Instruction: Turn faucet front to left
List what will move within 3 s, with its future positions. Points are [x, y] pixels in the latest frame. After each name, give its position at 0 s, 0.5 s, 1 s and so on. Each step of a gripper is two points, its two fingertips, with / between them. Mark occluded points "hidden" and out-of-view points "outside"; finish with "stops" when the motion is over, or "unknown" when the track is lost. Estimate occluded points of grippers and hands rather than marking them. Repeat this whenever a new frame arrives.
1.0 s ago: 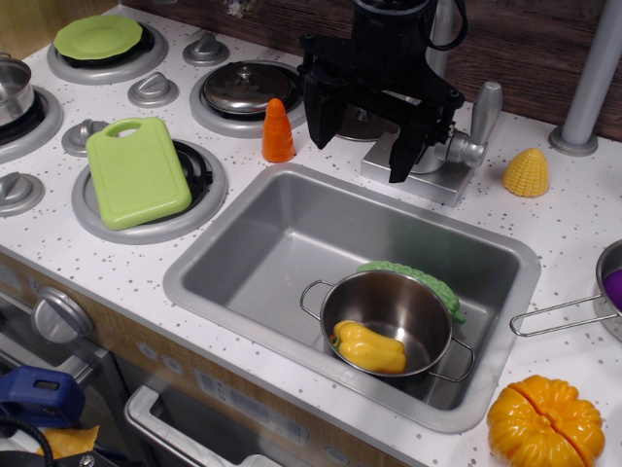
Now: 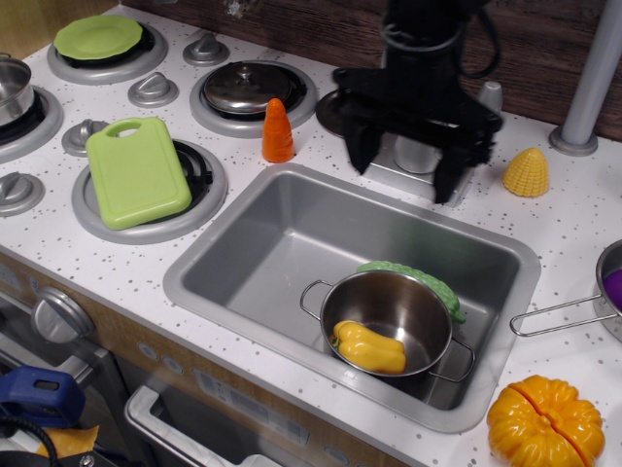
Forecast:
gray faucet spout: [418, 47] [417, 47] [414, 46] [397, 41] [383, 34] stops
black robot gripper: [361, 174]/[440, 203] [405, 152]/[486, 181] [431, 137]/[509, 166] [390, 120]/[457, 153] [351, 112]/[409, 145] [338, 90]/[393, 125] [325, 69]/[377, 105]

